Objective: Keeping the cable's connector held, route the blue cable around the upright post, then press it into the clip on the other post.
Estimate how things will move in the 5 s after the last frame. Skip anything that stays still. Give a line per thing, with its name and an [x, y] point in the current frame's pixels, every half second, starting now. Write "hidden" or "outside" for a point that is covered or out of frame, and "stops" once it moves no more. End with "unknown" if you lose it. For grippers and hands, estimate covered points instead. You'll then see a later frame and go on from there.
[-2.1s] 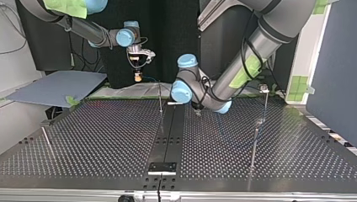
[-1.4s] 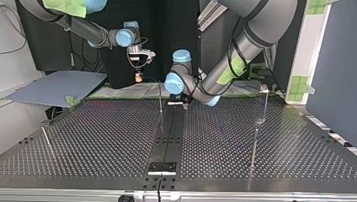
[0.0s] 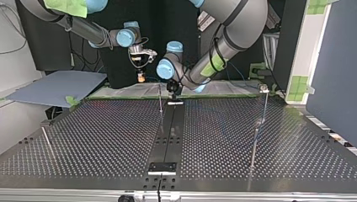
thin blue cable: [211, 106] [210, 105] [210, 104] [210, 103] [210, 103] [210, 102] [210, 101] [210, 99] [209, 95] [207, 91] [203, 88]
robot's left gripper: [172, 93] [167, 88] [166, 86] [167, 87] [167, 88] [169, 85] [169, 87] [170, 90] [172, 92] [174, 92] [175, 93]
robot's right gripper: [142, 77] [142, 77] [143, 77] [144, 77] [144, 77] [144, 77] [143, 79] [141, 82] [138, 85] [137, 86] [135, 88]

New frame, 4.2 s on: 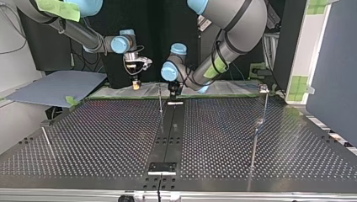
thin blue cable: [209, 94] [205, 89] [201, 88] [197, 88] [195, 89] [193, 90] [193, 88] [193, 87] [193, 85] [193, 81] [193, 78]
robot's left gripper: [172, 93] [174, 92] [175, 95] [177, 100] [178, 101] [178, 101] [170, 100] [173, 95] [168, 95] [167, 84] [166, 78]
robot's right gripper: [137, 85] [136, 87] [133, 90] [128, 94] [123, 97] [121, 98] [122, 96] stops

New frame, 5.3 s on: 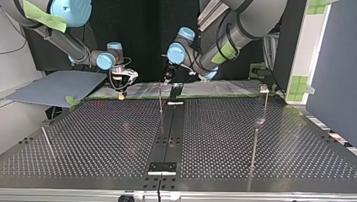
robot's left gripper: [165, 80] [166, 80] [167, 81] [170, 82] [174, 81] [180, 74] [186, 67] [194, 61] stops

